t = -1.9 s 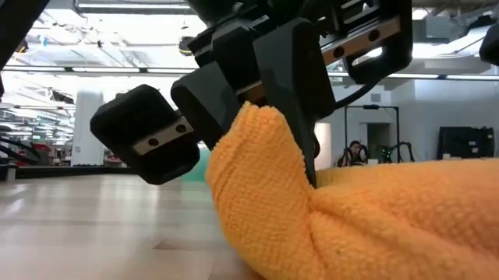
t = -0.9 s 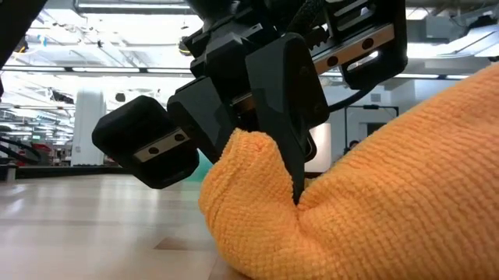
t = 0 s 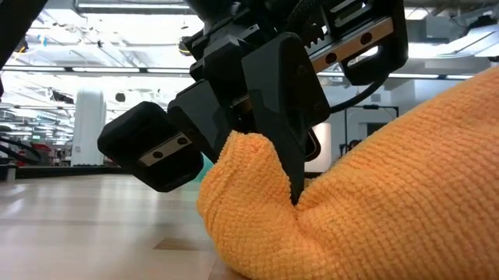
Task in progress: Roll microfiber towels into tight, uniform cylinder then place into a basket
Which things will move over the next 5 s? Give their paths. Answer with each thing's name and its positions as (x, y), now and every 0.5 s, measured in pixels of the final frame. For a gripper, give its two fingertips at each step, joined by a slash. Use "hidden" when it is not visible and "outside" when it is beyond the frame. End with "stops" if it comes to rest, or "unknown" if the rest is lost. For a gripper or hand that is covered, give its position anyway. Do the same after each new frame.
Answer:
orange microfiber towel: (366, 197) (366, 206) (361, 216) (355, 226) (355, 222) (360, 213) (363, 208) (363, 208) (378, 213) (395, 218) (374, 220)
robot's left gripper: (260, 240)/(268, 236) (259, 240)/(268, 237) (254, 239)/(269, 233) (258, 244)/(276, 235) (251, 259)/(304, 226) (293, 216)/(313, 194) (247, 149)/(233, 150) (255, 33)/(211, 31) (305, 147)/(283, 192) (316, 246)/outside outside

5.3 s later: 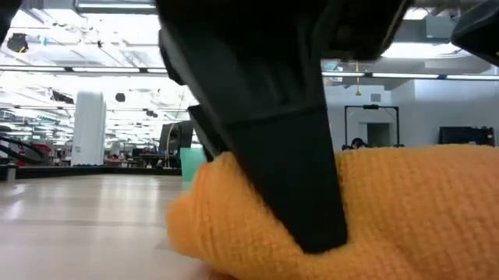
orange microfiber towel: (347, 221) (337, 215) (333, 208) (324, 201) (324, 202) (322, 204) (319, 209) (316, 213) (315, 212) (313, 212) (331, 203)
robot's left gripper: outside (267, 239)/(278, 230) (244, 236)/(253, 230) (213, 240)/(220, 235) (213, 242)/(220, 237) (211, 243)/(218, 238) (206, 243)/(213, 237) (208, 248)/(218, 239) (203, 257)/(219, 235) (190, 269)/(190, 257) (184, 150)/(181, 134)
robot's right gripper: outside outside outside outside outside outside/(494, 79) outside/(474, 213) outside/(488, 246) outside outside outside

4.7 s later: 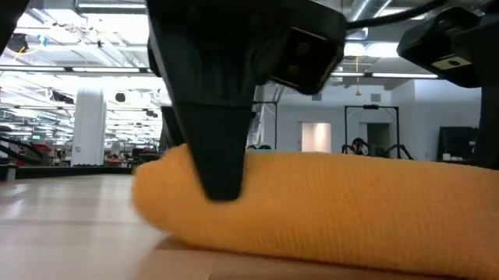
orange microfiber towel: (321, 210) (337, 198) (342, 198) (343, 194) (306, 188) (249, 177) (240, 174) (241, 173) (243, 173) (246, 174) (250, 175)
robot's left gripper: (193, 234)/(192, 219) (131, 146)/(116, 136) (35, 118)/outside (117, 66)/(55, 8) (167, 109)/(161, 94) (169, 102)/(168, 94) (173, 53)/(173, 42) (169, 104)/(169, 103) (196, 138)/(194, 137) (212, 172)/(211, 168) (217, 191)/(217, 190)
robot's right gripper: outside outside outside/(488, 250) (451, 244)/(438, 234) (367, 219)/(363, 212) (292, 197)/(290, 193) (277, 191)/(275, 188) (271, 184)/(270, 182) stops

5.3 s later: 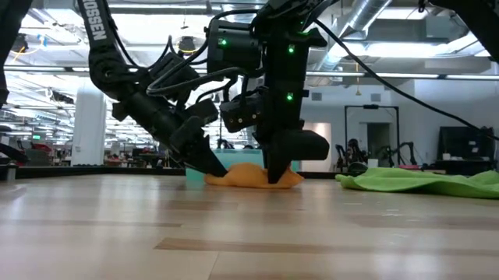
orange microfiber towel: (253, 176) (249, 164) (239, 140) (232, 131) (229, 145) (232, 163) (235, 163) (238, 164) stops
robot's left gripper: (219, 191)/(219, 191) (219, 171)/(219, 171) (215, 131)/(215, 131) (213, 116)/(213, 116) (210, 126)/(211, 126) (211, 154)/(211, 154) (211, 153)/(212, 154) (211, 151)/(213, 154) (214, 142)/(213, 143) (194, 123)/(195, 121) (190, 97)/(195, 97)
robot's right gripper: (273, 183)/(271, 180) (273, 158)/(272, 156) (262, 134)/(262, 133) (250, 114)/(249, 113) (247, 137)/(247, 136) (253, 156)/(252, 154) (256, 158)/(252, 153) (258, 154)/(253, 145) (265, 141)/(261, 137) (254, 130)/(255, 129) (238, 140)/(240, 139)

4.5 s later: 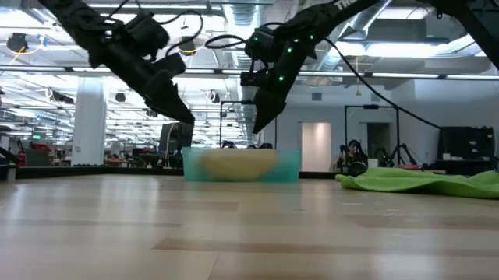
robot's left gripper: (194, 123)/(195, 121) (190, 97)/(195, 97) (192, 91)/(197, 91) (191, 92)/(197, 92) (192, 92)/(197, 91) (192, 92)/(197, 91) (192, 92)/(197, 91) (192, 92)/(197, 91) (191, 95)/(196, 94) (202, 91)/(202, 89) (221, 122)/(216, 120)
robot's right gripper: (254, 130)/(255, 129) (238, 140)/(240, 139) (248, 155)/(250, 154) (242, 144)/(245, 144) (223, 139)/(225, 139) (222, 150)/(224, 151) (217, 148)/(220, 149) (217, 148)/(219, 149) (235, 111)/(236, 111) (290, 115)/(290, 116) (334, 141)/(335, 141)

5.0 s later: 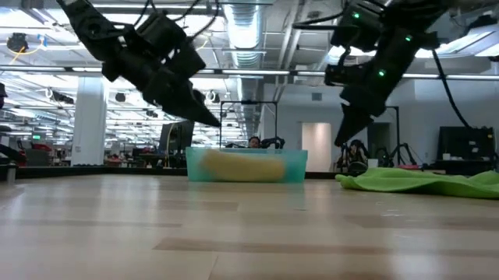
robot's left gripper: (221, 122)/(216, 120) (235, 153)/(233, 153) (237, 154)/(239, 157) (242, 144)/(247, 146) (251, 97)/(255, 96) (278, 85)/(275, 85) (332, 133)/(330, 140) (353, 159)/(353, 168) (356, 151)/(356, 161) (358, 162)/(360, 172) (356, 188)/(356, 197)
robot's right gripper: (334, 141)/(335, 141) (337, 146)/(338, 146) (337, 146)/(337, 145) (336, 145)/(337, 145) (358, 148)/(358, 147) (404, 146)/(404, 146) (431, 147)/(431, 147) (427, 135)/(427, 136) (424, 133)/(424, 134) (421, 132)/(421, 132) (420, 131)/(420, 131)

